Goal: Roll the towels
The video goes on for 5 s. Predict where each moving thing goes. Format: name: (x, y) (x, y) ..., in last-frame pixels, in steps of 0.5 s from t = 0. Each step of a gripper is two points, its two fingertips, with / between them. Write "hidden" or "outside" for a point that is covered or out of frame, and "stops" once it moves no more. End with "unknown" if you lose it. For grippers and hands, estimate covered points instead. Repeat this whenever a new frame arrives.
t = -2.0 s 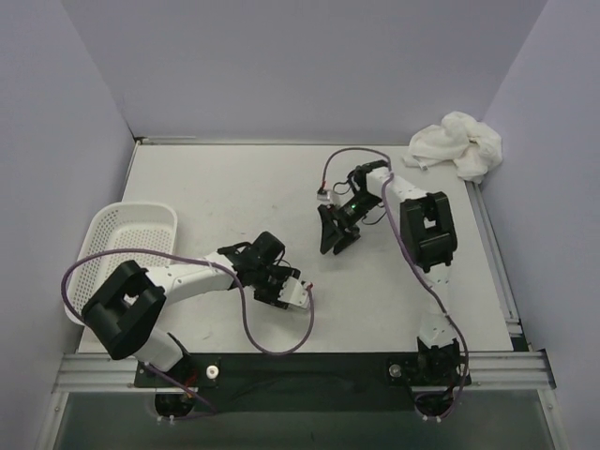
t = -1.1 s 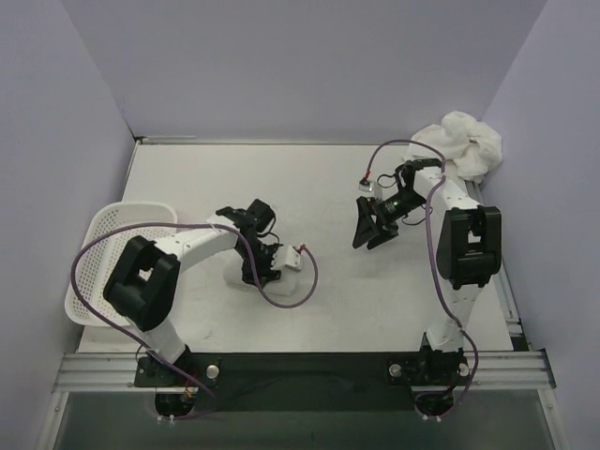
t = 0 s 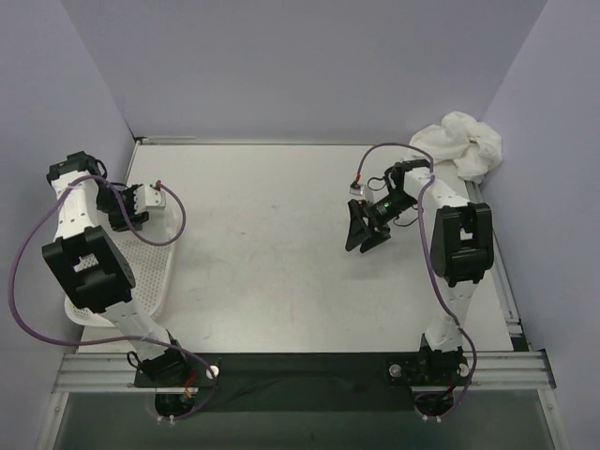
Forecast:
large white towel: (457, 145) (457, 145) (457, 145) (457, 145) (457, 145) (457, 145) (457, 146) (454, 148) (395, 173) (273, 259) (247, 276)
robot's left gripper: (141, 214)/(142, 229) (143, 233)/(141, 247) (145, 233)/(143, 246) (145, 221)/(143, 245) (120, 148)/(134, 178) (186, 171)/(208, 186) (205, 195)/(226, 205) (207, 203)/(229, 211) (200, 197)/(225, 202) (196, 209)/(220, 214) (201, 223)/(218, 222)
robot's right gripper: (348, 250)/(360, 252) (347, 252)/(359, 255) (347, 253)/(359, 256) (346, 253)/(360, 256) (367, 229)/(385, 227) (421, 167)/(452, 156) (464, 159)/(488, 143) (488, 156)/(488, 155) (391, 152)/(392, 151) (342, 284)/(354, 262) (312, 229)/(328, 220)

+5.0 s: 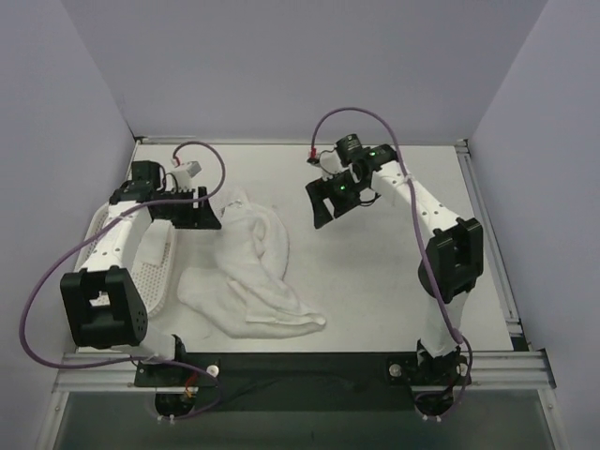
large white towel: (247, 276) (247, 276) (249, 280) (288, 266) (304, 268) (308, 269) (301, 250) (291, 236) (290, 243) (301, 254) (317, 273)
robot's left gripper: (204, 225)/(221, 225) (158, 191)/(176, 185) (155, 192)/(170, 183) (187, 195)/(206, 194) (229, 236)/(248, 242) (231, 252)/(245, 256) (244, 228)/(244, 228) (245, 194)/(246, 194) (243, 194)/(243, 194) (237, 194)/(237, 194) (221, 203)/(222, 203)
robot's right gripper: (317, 227)/(333, 218) (250, 264)/(266, 246) (251, 267)/(251, 267) (342, 241)/(342, 241) (357, 230)/(374, 228) (315, 234)/(330, 230) (367, 228)/(367, 228) (367, 213)/(383, 213) (305, 215)/(324, 215) (324, 232)/(324, 232) (418, 300)/(422, 298)

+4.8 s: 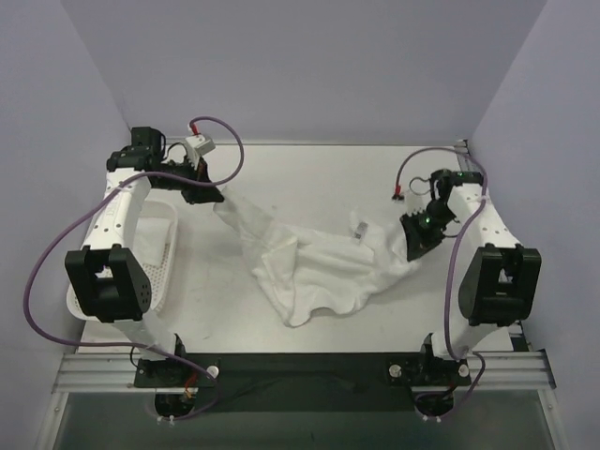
large white towel: (317, 263) (317, 293) (317, 293) (317, 293) (317, 293) (317, 293) (340, 273) (360, 258) (354, 268) stops
robot's left gripper: (223, 197)/(223, 197) (216, 209)/(217, 210) (219, 209)/(220, 210) (224, 213)/(224, 216) (229, 216)/(229, 219) (231, 217)/(231, 222) (233, 217)/(233, 220) (269, 197)/(268, 202) (237, 252)/(235, 256) (225, 199)/(226, 213) (214, 234)/(228, 237)
robot's right gripper: (409, 261)/(409, 261) (419, 247)/(436, 239) (365, 233)/(384, 229) (363, 239)/(364, 238) (384, 233)/(401, 222) (351, 242)/(358, 224) (367, 251)/(367, 251) (474, 202)/(475, 201) (461, 253)/(462, 253) (450, 250)/(451, 249) (448, 232)/(449, 232)

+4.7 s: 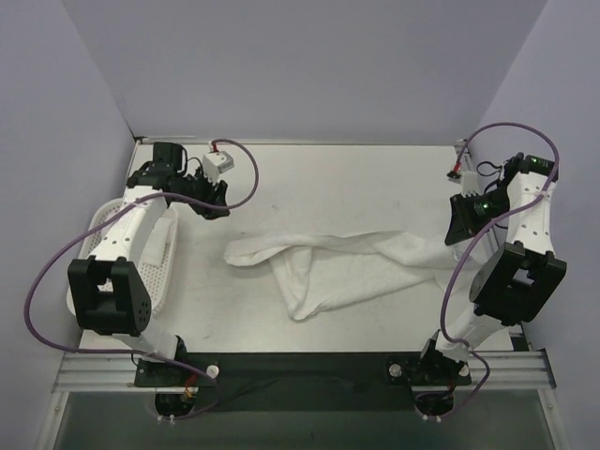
large white towel: (352, 268) (354, 266) (356, 264) (359, 225) (354, 194) (360, 221) (337, 249) (337, 232) (337, 224) (337, 232) (337, 245)
robot's left gripper: (221, 204)/(230, 213) (216, 253)/(233, 254) (221, 256)/(226, 256) (196, 167)/(198, 167) (171, 134)/(173, 136) (159, 153)/(162, 154) (179, 164)/(181, 164) (216, 173)/(218, 173) (223, 162)/(225, 163) (202, 169)/(203, 170) (208, 244)/(209, 245)
robot's right gripper: (447, 244)/(448, 243) (448, 230)/(449, 230) (447, 231)/(448, 230) (472, 194)/(474, 194) (534, 172)/(536, 172) (579, 191)/(581, 191) (495, 200)/(496, 200) (465, 180)/(466, 180) (457, 172)/(458, 172) (465, 185)/(466, 184) (450, 249)/(451, 248)

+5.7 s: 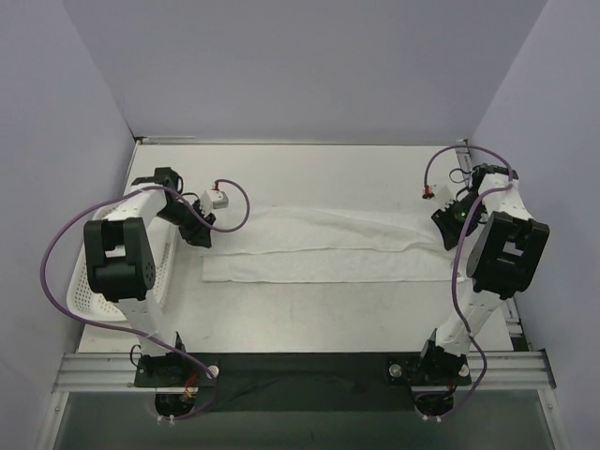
large white towel: (337, 245) (337, 245) (337, 245) (339, 241) (345, 234) (343, 243) (343, 246) (345, 246) (345, 248) (345, 250) (347, 253)
robot's left gripper: (208, 240)/(211, 246) (211, 244)/(214, 253) (211, 250)/(212, 254) (212, 239)/(212, 241) (218, 200)/(219, 202) (223, 250)/(224, 251) (222, 252)/(223, 253) (223, 240)/(224, 241) (229, 274)/(231, 276) stops
robot's right gripper: (446, 249)/(451, 244) (449, 250)/(449, 250) (450, 249)/(450, 248) (459, 226)/(459, 226) (483, 184)/(483, 184) (466, 248)/(467, 248) (464, 248)/(465, 248) (481, 229)/(481, 229) (468, 262)/(468, 262) (475, 255)/(475, 255) (474, 285)/(474, 285)

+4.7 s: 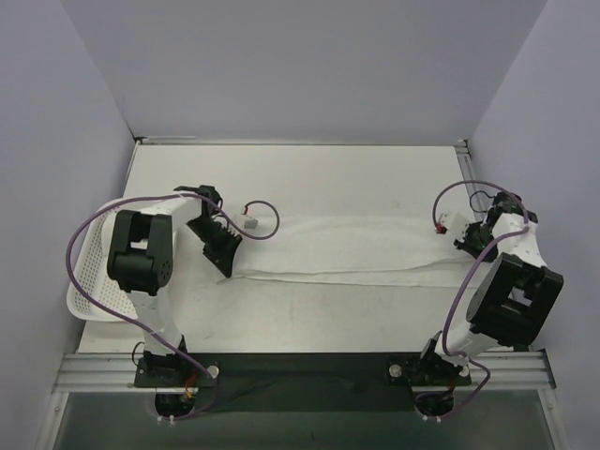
large white towel: (347, 250) (345, 252) (340, 240) (340, 236) (341, 244) stops
robot's left gripper: (228, 274)/(229, 275) (228, 274)/(229, 275) (213, 257)/(215, 257) (214, 228)/(215, 229) (215, 255)/(216, 256) (215, 255)/(216, 256) (215, 258)/(216, 260) stops
robot's right gripper: (479, 260)/(479, 260) (479, 280)/(479, 280) (458, 264)/(458, 263) (470, 233)/(470, 233) (461, 275)/(461, 275) (464, 270)/(464, 269) (446, 253)/(449, 245) (385, 270)/(387, 263) (381, 262)/(382, 262) (383, 261)/(383, 261) (386, 253)/(386, 252)

